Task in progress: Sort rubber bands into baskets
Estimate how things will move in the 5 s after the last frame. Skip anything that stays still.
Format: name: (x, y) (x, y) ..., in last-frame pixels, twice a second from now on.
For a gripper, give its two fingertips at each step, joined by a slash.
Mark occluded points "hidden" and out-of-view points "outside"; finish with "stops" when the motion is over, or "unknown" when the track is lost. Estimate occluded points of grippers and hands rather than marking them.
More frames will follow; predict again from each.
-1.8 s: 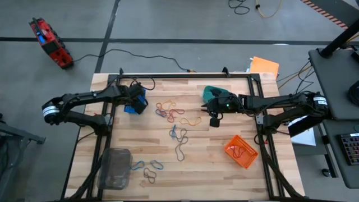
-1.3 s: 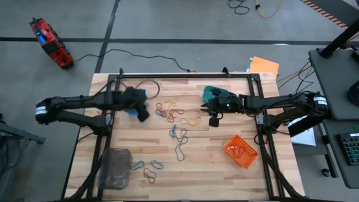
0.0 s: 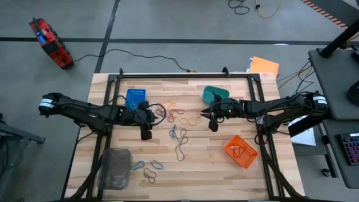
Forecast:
robot's left gripper: (158, 119)/(159, 123) (160, 120)/(160, 124) (162, 121)/(162, 125) (161, 121)/(161, 125) (160, 114)/(161, 118) (161, 113)/(161, 116) (160, 112)/(160, 117) (158, 111)/(158, 116) (159, 113)/(159, 117) (158, 116)/(158, 117) (158, 116)/(158, 116)
robot's right gripper: (200, 114)/(201, 112) (200, 114)/(201, 112) (196, 108)/(196, 106) (199, 113)/(199, 111) (202, 116)/(202, 114) stops

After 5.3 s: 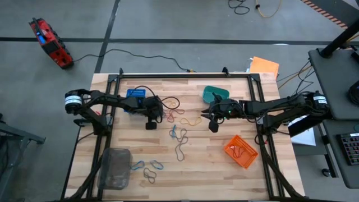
blue rubber band: (161, 113) (160, 114) (160, 114) hidden hidden hidden hidden hidden (158, 128) (155, 133) (134, 153)
robot's left gripper: (158, 116)/(158, 116) (157, 119)/(157, 119) (159, 119)/(159, 119) (160, 116)/(161, 119) (160, 115)/(160, 121) (160, 114)/(160, 120) (159, 118)/(159, 118) (157, 124)/(157, 124) (159, 130)/(159, 130) (155, 133)/(155, 133) (131, 155)/(131, 155)

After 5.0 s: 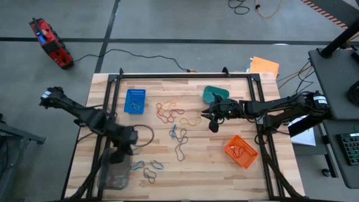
blue rubber band: (134, 153) (120, 157) (118, 158) hidden hidden (116, 159) stops
robot's left gripper: (131, 155)/(131, 155) (113, 158)/(113, 158) (114, 159)/(114, 159) (114, 157)/(114, 160) (128, 155)/(128, 158) (146, 146)/(145, 149) (152, 138)/(151, 142) (156, 119)/(155, 122) (153, 109)/(153, 112) (154, 114)/(153, 117) (152, 112)/(151, 115)
robot's right gripper: (201, 115)/(201, 113) (201, 115)/(201, 113) (201, 115)/(202, 113) (202, 116)/(203, 114) (201, 116)/(202, 113) (200, 114)/(201, 112) (200, 115)/(201, 112) (199, 111)/(200, 109) (197, 100)/(198, 98) (198, 101)/(199, 99) (193, 102)/(194, 100)

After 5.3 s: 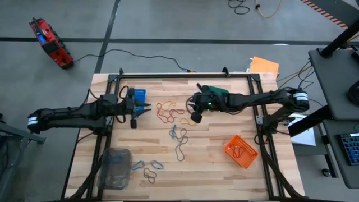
yellow rubber band: (191, 121) (191, 121) (191, 121) (191, 121) (191, 121) (190, 121) (188, 121) (185, 121) (176, 118) (172, 115) (172, 114)
robot's left gripper: (151, 106)/(151, 109) (153, 107)/(153, 110) (154, 106)/(154, 109) (156, 105)/(156, 108) (158, 105)/(158, 108) (157, 99)/(158, 102) (157, 97)/(158, 100) (159, 100)/(160, 105) (161, 105)/(161, 112) (167, 108)/(167, 115) (173, 109)/(173, 116)
robot's right gripper: (188, 104)/(189, 102) (187, 116)/(187, 114) (192, 124)/(192, 119) (191, 128)/(192, 123) (192, 127)/(192, 125) (190, 124)/(190, 124) (187, 121)/(187, 121) (185, 123)/(185, 123) (177, 117)/(177, 116) (174, 113)/(174, 113) (174, 113)/(174, 113)

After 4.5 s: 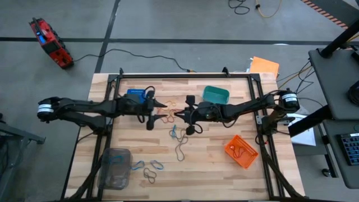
yellow rubber band: (172, 115) (172, 114) (170, 111) (167, 109) (156, 104) (139, 98) (135, 98) stops
robot's left gripper: (167, 108)/(167, 115) (173, 109)/(173, 116) (172, 111)/(172, 111) (170, 110)/(170, 110) (142, 96)/(142, 96) (131, 90)/(131, 90) (131, 93)/(131, 93) (130, 93)/(132, 95) (143, 94)/(145, 98) (155, 112)/(156, 116) (156, 121)/(156, 126)
robot's right gripper: (174, 113)/(174, 113) (174, 113)/(174, 113) (174, 112)/(174, 111) (174, 111)/(175, 106) (175, 110)/(176, 103) (175, 110)/(176, 103) (176, 110)/(177, 103) (176, 110)/(177, 103) (178, 110)/(179, 104) (180, 112)/(181, 106) (186, 123)/(187, 116)

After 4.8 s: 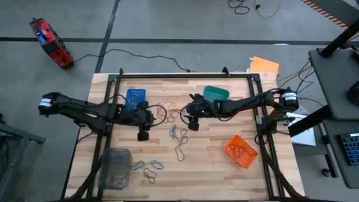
robot's right gripper: (184, 116)/(185, 109) (185, 132)/(185, 126) (184, 139)/(183, 133) (185, 136)/(184, 130) (186, 135)/(185, 131) (184, 137)/(183, 133) (183, 132)/(183, 132) (193, 121)/(193, 121) (186, 127)/(185, 125) (186, 132)/(185, 127) (185, 130)/(185, 130)

